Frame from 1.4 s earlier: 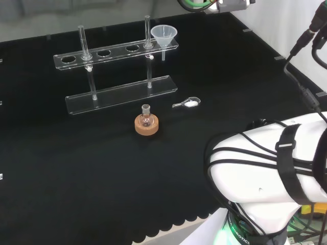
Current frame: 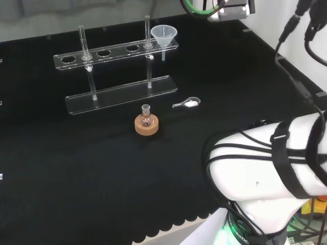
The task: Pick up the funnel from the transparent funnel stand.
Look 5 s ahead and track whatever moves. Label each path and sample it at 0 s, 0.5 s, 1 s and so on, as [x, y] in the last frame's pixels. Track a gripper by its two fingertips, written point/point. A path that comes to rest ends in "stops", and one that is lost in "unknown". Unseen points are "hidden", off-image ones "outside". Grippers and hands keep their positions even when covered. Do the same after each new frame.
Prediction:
translucent plastic funnel: [164, 36] [164, 36] [164, 36] [164, 36] [164, 36] [164, 36] [164, 36] [164, 36] [164, 36] [164, 36] [164, 24]
robot gripper: outside outside outside [160, 11]/[163, 4] [154, 20]/[159, 12] [154, 35]/[160, 25] [156, 38]/[161, 28] [157, 39]/[162, 28] [159, 40]/[162, 29] [160, 41]/[163, 30] [160, 33]/[163, 21]

